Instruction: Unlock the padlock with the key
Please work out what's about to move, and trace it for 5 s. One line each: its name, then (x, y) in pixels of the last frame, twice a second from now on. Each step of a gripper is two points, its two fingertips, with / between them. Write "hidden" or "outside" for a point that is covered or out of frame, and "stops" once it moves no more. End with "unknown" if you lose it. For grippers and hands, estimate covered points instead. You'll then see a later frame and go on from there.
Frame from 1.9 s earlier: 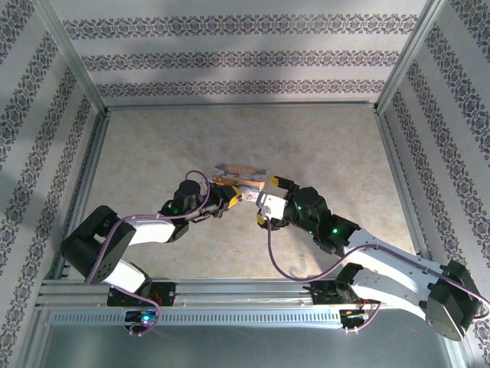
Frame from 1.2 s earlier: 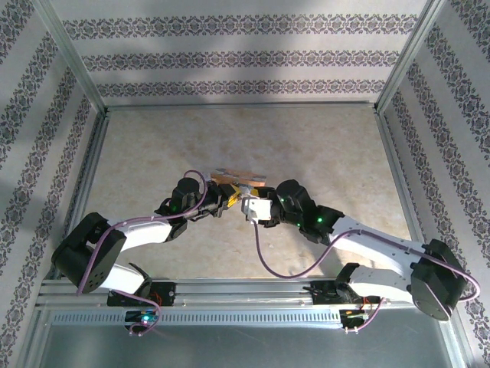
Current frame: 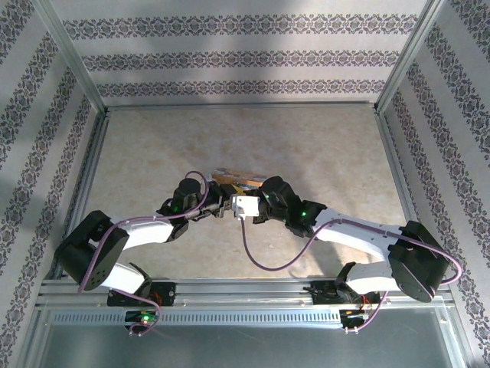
small blue padlock: (237, 189) (237, 189) (237, 188) (237, 187) (237, 187) (237, 186) (237, 187) (238, 193) (240, 209) stops
small silver key: hidden hidden hidden hidden hidden hidden hidden (239, 201) (241, 215) stops
robot's left gripper: (240, 193)/(240, 191) (239, 191)/(240, 190) (239, 189)/(239, 188) (238, 188)/(239, 186) (238, 188)/(239, 186) (238, 187)/(238, 185) (240, 190)/(240, 188) (240, 197)/(240, 196) (240, 211)/(241, 209) (235, 215)/(239, 209) (208, 199)/(221, 188)
robot's right gripper: (241, 201)/(241, 197) (241, 198)/(241, 197) (241, 195)/(241, 195) (239, 194)/(239, 194) (239, 194)/(239, 194) (239, 192)/(239, 192) (236, 195)/(241, 192) (260, 188)/(271, 182) (263, 192)/(275, 188) (265, 189)/(281, 186) (263, 185)/(285, 184)

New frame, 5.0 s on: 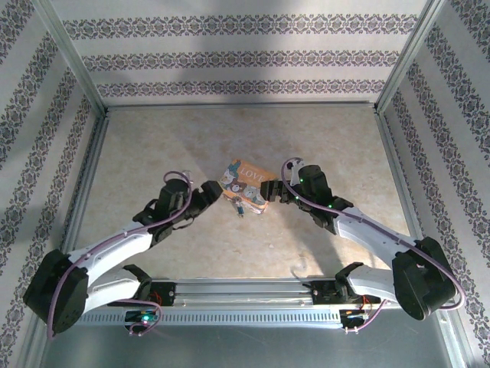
robot's left gripper: (208, 200)/(221, 189) (210, 175)/(224, 165) (225, 176)/(236, 168) (218, 194)/(231, 185) (212, 188)/(225, 180) (220, 175)/(232, 168) (232, 180)/(244, 174) stops
robot's right gripper: (263, 185)/(285, 184) (259, 187)/(278, 191) (253, 183)/(272, 190) (244, 169)/(262, 175) (261, 167)/(279, 172) (263, 194)/(276, 197) (252, 212)/(262, 214) (249, 210)/(256, 211) (245, 206)/(251, 208) (244, 205)/(249, 206) (243, 204)/(247, 205)

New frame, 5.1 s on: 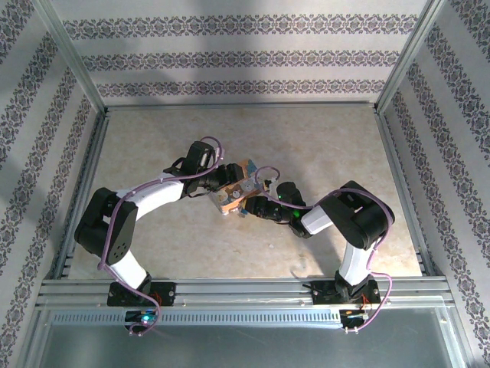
small silver key: (241, 215) (241, 215) (241, 215) (240, 215) (245, 215) (249, 215) (253, 215) hidden hidden hidden hidden
robot's left gripper: (231, 182)/(243, 176) (231, 182)/(243, 176) (231, 182)/(243, 176) (230, 182)/(242, 176) (228, 185)/(239, 179) (229, 185)/(240, 179) (228, 184)/(238, 178) (216, 182)/(227, 175) (212, 183)/(223, 176) (211, 185)/(221, 178) (226, 176)/(236, 170)
robot's right gripper: (243, 204)/(247, 205) (245, 206)/(249, 207) (244, 206)/(248, 207) (245, 206)/(246, 206) (249, 206)/(249, 206) (256, 206)/(256, 206) (258, 205)/(258, 205) (259, 202)/(260, 202) (258, 205)/(268, 208) stops

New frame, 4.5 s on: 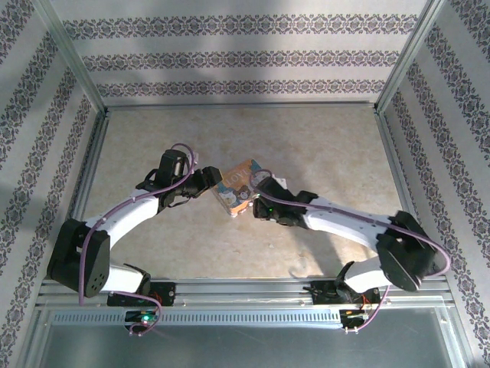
small blue padlock: hidden hidden (258, 209) (258, 209) (256, 209) (254, 209) (252, 207) (251, 205) stops
small silver key: hidden hidden (262, 218) (261, 218) (259, 218) (252, 217) (250, 215) (246, 211) stops
robot's left gripper: (211, 185)/(221, 178) (227, 176)/(237, 170) (240, 180)/(249, 175) stops
robot's right gripper: (260, 207)/(274, 208) (260, 206)/(270, 209) (261, 205)/(267, 207) (256, 202)/(260, 204) (255, 201)/(258, 203) (257, 203)/(257, 203) (256, 201)/(256, 201) (258, 197)/(258, 197) (260, 195)/(264, 201) (254, 194)/(261, 199) (250, 190)/(256, 194)

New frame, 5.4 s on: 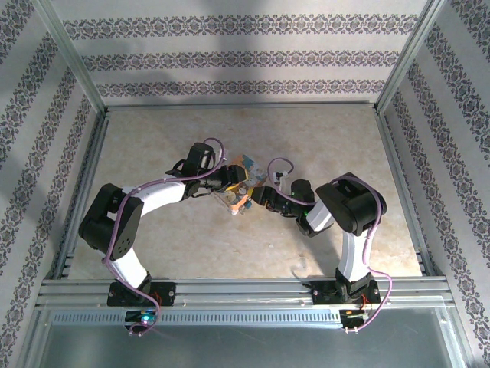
small blue padlock: (248, 205) (247, 206) (246, 208) (247, 208) (249, 206) (256, 202) (263, 197) (273, 202) (282, 215) (283, 232) (276, 238)
small silver key: (243, 211) (243, 212) (240, 214) (241, 214) (244, 211) (251, 207) (259, 202) (269, 208) (280, 223) (282, 240) (275, 246)
robot's left gripper: (238, 182)/(246, 178) (237, 182)/(246, 177) (237, 182)/(246, 177) (237, 182)/(246, 177) (237, 182)/(246, 177) (236, 182)/(245, 177) (225, 177)/(236, 171) (183, 180)/(201, 175) (148, 187)/(174, 180) (143, 189)/(170, 182) (141, 189)/(168, 181)
robot's right gripper: (248, 192)/(253, 196) (248, 195)/(251, 198) (246, 202)/(249, 204) (249, 203)/(249, 203) (253, 200)/(253, 200) (259, 194)/(259, 194) (269, 191)/(269, 191) (274, 190)/(274, 190) (285, 209)/(285, 209) (283, 227)/(283, 227) (275, 235)/(275, 235)

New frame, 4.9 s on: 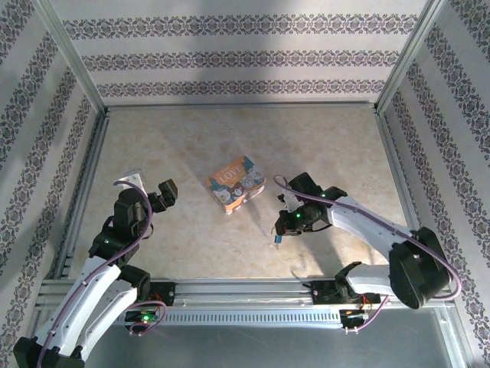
small blue padlock: (278, 238) (269, 238) (265, 238) stops
robot's left gripper: (142, 189)/(169, 181) (141, 189)/(168, 182) (141, 189)/(168, 182) (139, 189)/(166, 181) (133, 189)/(161, 180) (130, 195)/(158, 186) (119, 195)/(149, 184) (117, 194)/(147, 186) (117, 200)/(146, 193) (131, 191)/(159, 187) (143, 177)/(171, 177)
robot's right gripper: (277, 233)/(277, 233) (267, 233)/(267, 233) (263, 229)/(268, 229) (274, 208)/(285, 207) (305, 184)/(323, 186) (328, 181)/(356, 182) (333, 185)/(359, 190) (323, 171)/(347, 172) (317, 167)/(341, 167) stops

